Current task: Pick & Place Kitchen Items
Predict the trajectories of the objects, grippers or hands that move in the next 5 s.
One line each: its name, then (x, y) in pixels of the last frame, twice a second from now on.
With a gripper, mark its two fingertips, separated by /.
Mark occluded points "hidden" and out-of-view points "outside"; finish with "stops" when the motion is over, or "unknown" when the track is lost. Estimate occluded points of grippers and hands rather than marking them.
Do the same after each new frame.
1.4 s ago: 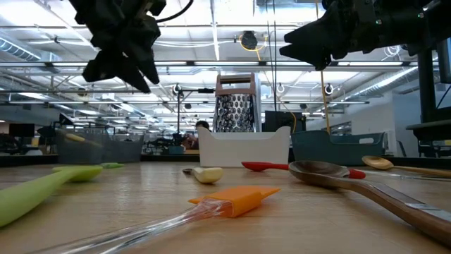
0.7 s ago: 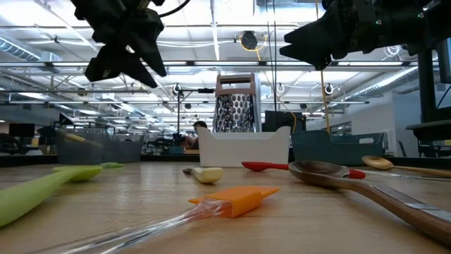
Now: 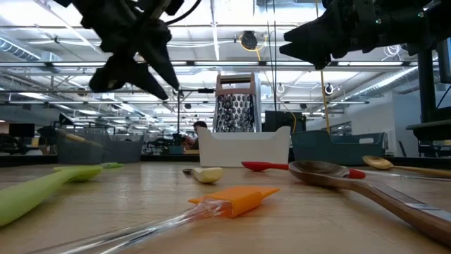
cream-handled knife: (200, 174) (200, 174) (200, 174) (200, 174) (200, 174) (200, 174) (200, 174) (204, 173) (211, 171) stops
robot's left gripper: (169, 98)/(179, 87) (180, 118)/(192, 107) (182, 144)/(195, 134) (183, 147)/(196, 137) (184, 146)/(197, 136) (185, 159)/(198, 150) (191, 160)/(204, 151) (188, 179)/(202, 171) (183, 184)/(193, 179) (166, 140)/(172, 136) (214, 99)/(210, 100)
robot's right gripper: (284, 38)/(280, 49) (284, 43)/(281, 54) (282, 46)/(279, 56) (282, 49)/(278, 59) (282, 49)/(278, 59) (282, 51)/(279, 61) (283, 54)/(280, 65) (284, 57)/(280, 67) stops

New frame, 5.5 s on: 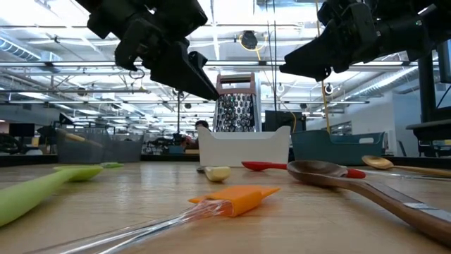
cream-handled knife: (211, 172) (211, 172) (224, 171) (217, 172) (210, 172) (201, 165) (187, 147) (173, 149) (162, 127) (146, 95) (130, 95)
robot's left gripper: (217, 97)/(211, 96) (222, 132)/(205, 138) (226, 170)/(204, 179) (209, 183)/(196, 185) (203, 186)/(196, 187) (201, 180)/(195, 181) (203, 150)/(199, 150) (195, 154)/(192, 153) (184, 133)/(182, 132) (163, 97)/(162, 96) (150, 102)/(150, 101)
robot's right gripper: (284, 59)/(281, 68) (284, 60)/(281, 70) (288, 66)/(285, 77) (293, 75)/(289, 85) stops

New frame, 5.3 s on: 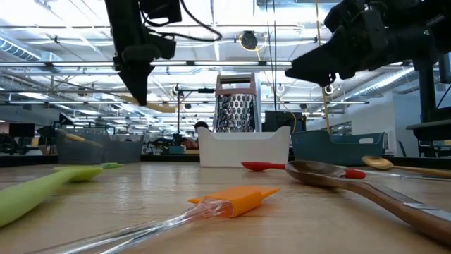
cream-handled knife: (128, 99) (128, 103) (127, 107) (123, 111) (121, 112) (122, 123) (122, 136) (121, 145) stops
robot's left gripper: (143, 106)/(144, 106) (138, 109)/(140, 110) (133, 112)/(135, 113) (126, 114)/(128, 115) (125, 115)/(127, 116) (121, 124)/(123, 125) (116, 141)/(117, 143) (119, 149)/(120, 151) (115, 148)/(118, 152) (117, 129)/(121, 132) (129, 102)/(134, 102)
robot's right gripper: (290, 61)/(285, 70) (283, 52)/(282, 60) (247, 51)/(250, 58) (212, 62)/(219, 68) (198, 66)/(207, 71) (199, 69)/(207, 73) stops

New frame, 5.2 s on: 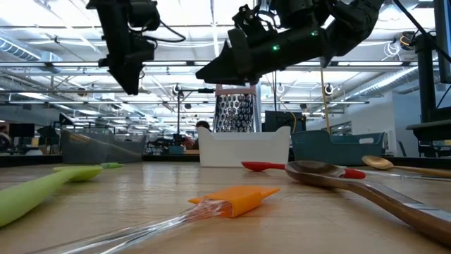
robot's left gripper: (133, 95)/(138, 96) (142, 89)/(148, 87) (144, 80)/(149, 77) (142, 71)/(148, 67) (150, 63)/(156, 58) (162, 66)/(168, 62) (177, 68)/(182, 64) (198, 53)/(201, 48) (200, 50)/(203, 45) stops
robot's right gripper: (200, 77)/(208, 81) (202, 84)/(209, 87) (210, 85)/(215, 88) (241, 54)/(241, 65) (282, 64)/(277, 79) (339, 94)/(332, 109) (426, 105)/(413, 127) outside outside outside outside

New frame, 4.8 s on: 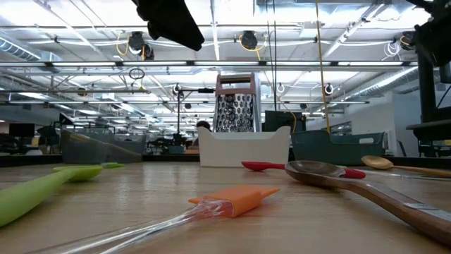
cream-handled knife: (443, 179) (443, 179) (443, 179) (444, 180) (444, 180) (442, 167) (439, 147) (415, 130) (378, 116) (342, 97) (310, 73)
robot's right gripper: outside outside outside outside outside outside outside (441, 130)/(439, 132) (379, 116)/(377, 119) (338, 102)/(336, 105) (309, 83)/(307, 85)

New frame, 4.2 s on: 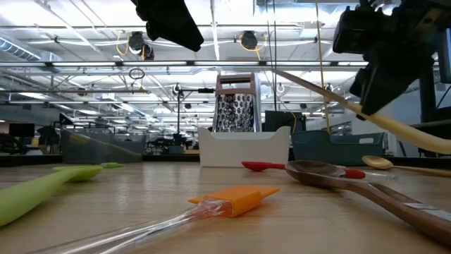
cream-handled knife: (361, 111) (329, 87) (297, 64) (269, 40) (256, 19) (248, 12) (239, 12) (231, 12) (228, 10) stops
robot's left gripper: (200, 50)/(202, 44) (200, 50)/(204, 45) (200, 50)/(204, 45) (206, 45)/(210, 39) (213, 36)/(217, 29) (223, 21)/(228, 13) (223, 21)/(228, 13) (224, 19)/(228, 10) (229, 15)/(233, 7) stops
robot's right gripper: (360, 111)/(358, 113) (323, 93)/(321, 95) (294, 69)/(292, 71) (266, 45)/(264, 48) (252, 17)/(251, 19) outside (231, 4)/(231, 6) outside outside stops

